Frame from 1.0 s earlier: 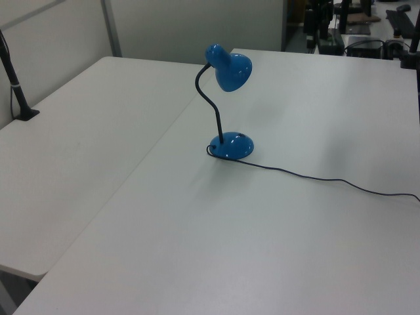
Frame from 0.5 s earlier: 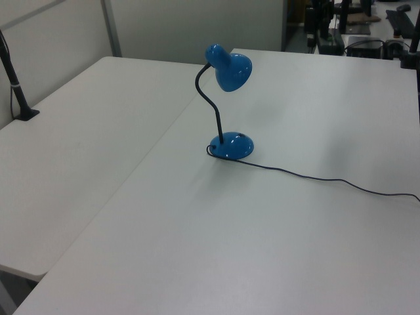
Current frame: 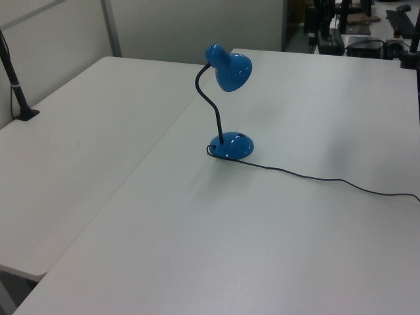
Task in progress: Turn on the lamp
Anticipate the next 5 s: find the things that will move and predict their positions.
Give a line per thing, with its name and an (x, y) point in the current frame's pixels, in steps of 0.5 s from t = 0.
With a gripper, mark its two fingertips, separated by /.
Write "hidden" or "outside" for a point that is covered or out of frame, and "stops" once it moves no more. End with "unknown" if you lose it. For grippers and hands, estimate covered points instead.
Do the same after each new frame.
gripper: (325, 37)/(313, 45) (322, 42)/(314, 48) (312, 51)/(312, 52) (288, 76)/(288, 76) (272, 101)/(272, 101) (257, 123)/(257, 123) (242, 128)/(242, 128) (238, 133)/(238, 133) stops

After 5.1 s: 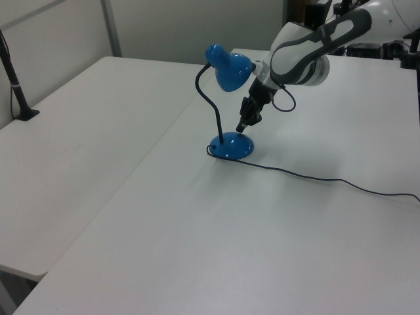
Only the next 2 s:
gripper: (239, 131)/(239, 132) (239, 134)/(239, 134) (238, 136)/(238, 136) (239, 131)/(239, 131) (265, 96)/(265, 96)

